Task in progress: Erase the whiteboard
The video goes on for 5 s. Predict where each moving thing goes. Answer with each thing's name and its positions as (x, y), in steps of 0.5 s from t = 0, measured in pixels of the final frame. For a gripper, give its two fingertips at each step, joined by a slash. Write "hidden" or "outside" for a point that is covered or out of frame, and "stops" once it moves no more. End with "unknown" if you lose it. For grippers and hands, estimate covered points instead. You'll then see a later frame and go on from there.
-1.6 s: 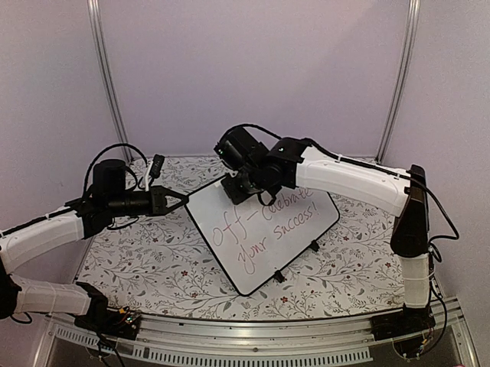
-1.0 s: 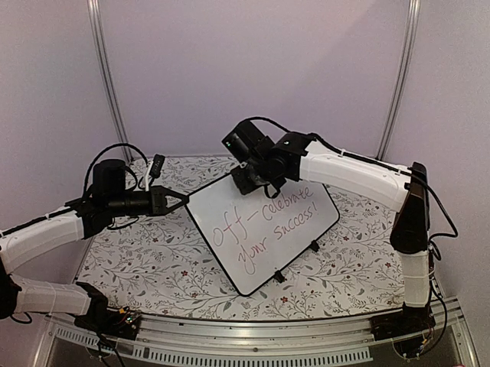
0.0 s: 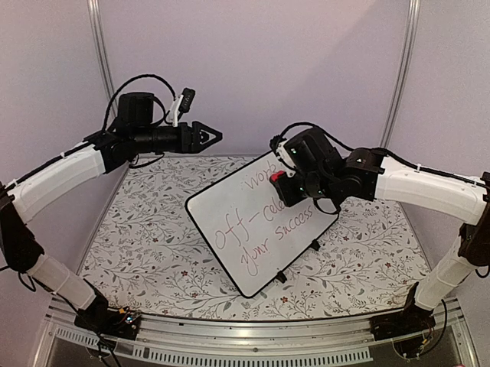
red and black eraser: (280, 187) (274, 189) (268, 191) (266, 192) (264, 189) (259, 181) (259, 183) (257, 183) (252, 184) (258, 195) (263, 201)
robot's left gripper: (208, 137)/(221, 137) (222, 173)/(235, 176) (220, 170)/(227, 171) (222, 170)/(225, 169) (224, 171)/(225, 171) (224, 172)/(227, 172) (224, 175)/(230, 175) (229, 178)/(230, 178) stops
robot's right gripper: (279, 185)/(285, 182) (275, 188)/(280, 185) (266, 194)/(271, 191) (266, 191)/(271, 188) (262, 188)/(267, 185) (259, 179)/(264, 177) (259, 182)/(264, 180) (253, 179)/(258, 176) (251, 183)/(256, 181) (259, 195)/(264, 192) (264, 201)/(269, 199)

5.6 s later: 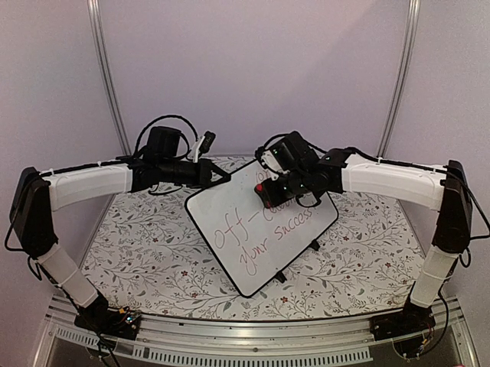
red and black eraser: (264, 195) (261, 180) (262, 174) (267, 183) (274, 191) (274, 191) (269, 177) (272, 177) (279, 185) (285, 193) (277, 178)
robot's right gripper: (264, 194)/(269, 192) (261, 179)/(267, 177) (261, 172)/(266, 171) (267, 182)/(272, 180) (277, 195)/(282, 193) (275, 191)/(280, 190) (270, 175)/(275, 174) (269, 170)/(274, 169) (281, 187)/(286, 186) (284, 191)/(289, 190) (276, 176)/(281, 175)

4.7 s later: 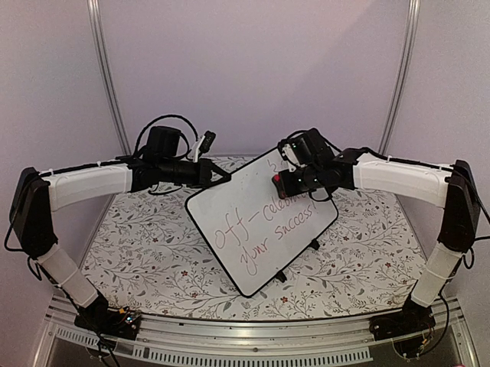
red and black eraser: (280, 187) (273, 170) (274, 170) (283, 185) (284, 183) (278, 169) (280, 173) (285, 180) (289, 184) (286, 172) (286, 164)
robot's right gripper: (280, 185)/(285, 183) (273, 168)/(278, 167) (274, 169)/(279, 167) (284, 184)/(289, 183) (284, 184)/(289, 183) (277, 167)/(282, 166) (278, 168)/(283, 167) (287, 180)/(292, 179) (289, 184)/(294, 183) (286, 171)/(291, 170) (286, 162)/(291, 162)

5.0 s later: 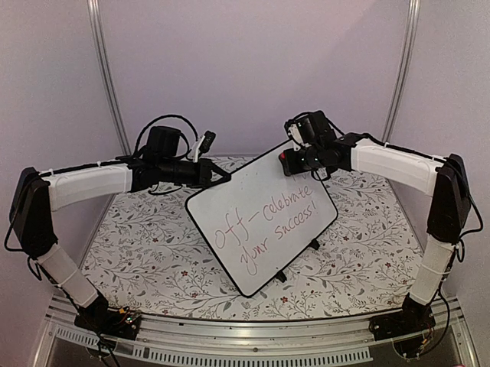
red and black eraser: (286, 164) (289, 170) (293, 178) (294, 179) (289, 171) (296, 182) (299, 184) (291, 166) (291, 168) (295, 180) (291, 177)
robot's right gripper: (286, 162)/(291, 162) (288, 170)/(293, 169) (295, 182)/(300, 181) (291, 178)/(296, 177) (287, 167)/(291, 166) (294, 177)/(299, 176) (299, 186)/(304, 185) (290, 164)/(295, 163) (287, 161)/(292, 161) (294, 184)/(299, 183) (289, 176)/(294, 175)

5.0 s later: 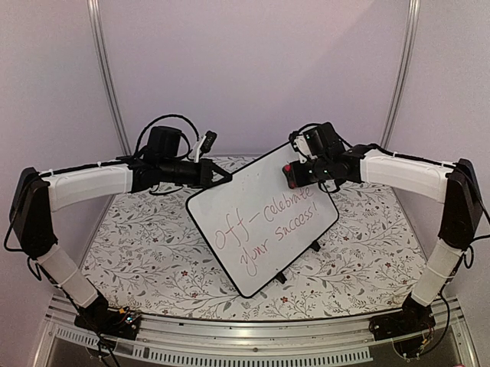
red and black eraser: (291, 177) (289, 164) (295, 176) (304, 192) (300, 182) (290, 165) (298, 174) (304, 184) (303, 178) (303, 173) (313, 187)
robot's right gripper: (289, 176)/(294, 175) (287, 163)/(292, 162) (294, 175)/(299, 174) (302, 192)/(307, 190) (299, 181)/(303, 180) (287, 162)/(292, 161) (296, 174)/(301, 173) (302, 184)/(306, 183) (299, 166)/(303, 165) (301, 173)/(306, 172) (314, 189)/(319, 189)

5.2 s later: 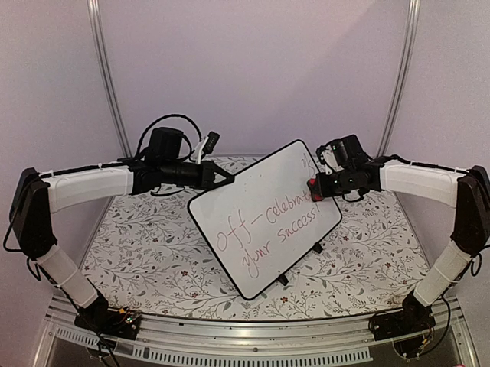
red and black eraser: (315, 190) (310, 172) (307, 162) (307, 158) (314, 169) (319, 179) (322, 186) (318, 179) (311, 165) (307, 167) (310, 170)
robot's left gripper: (233, 180)/(234, 180) (233, 180)/(234, 180) (233, 180)/(233, 180) (233, 180)/(234, 180) (233, 180)/(234, 180) (233, 180)/(234, 180) (233, 180)/(234, 180) (233, 180)/(234, 180) (234, 180)/(234, 180) (235, 180)/(237, 181) (236, 181)/(245, 185)
robot's right gripper: (314, 188)/(318, 188) (308, 171)/(313, 170) (305, 159)/(309, 159) (306, 155)/(310, 155) (312, 168)/(317, 168) (317, 177)/(321, 177) (319, 188)/(324, 188) (315, 180)/(319, 180) (308, 163)/(313, 163) (304, 168)/(308, 167) (306, 172)/(311, 171)

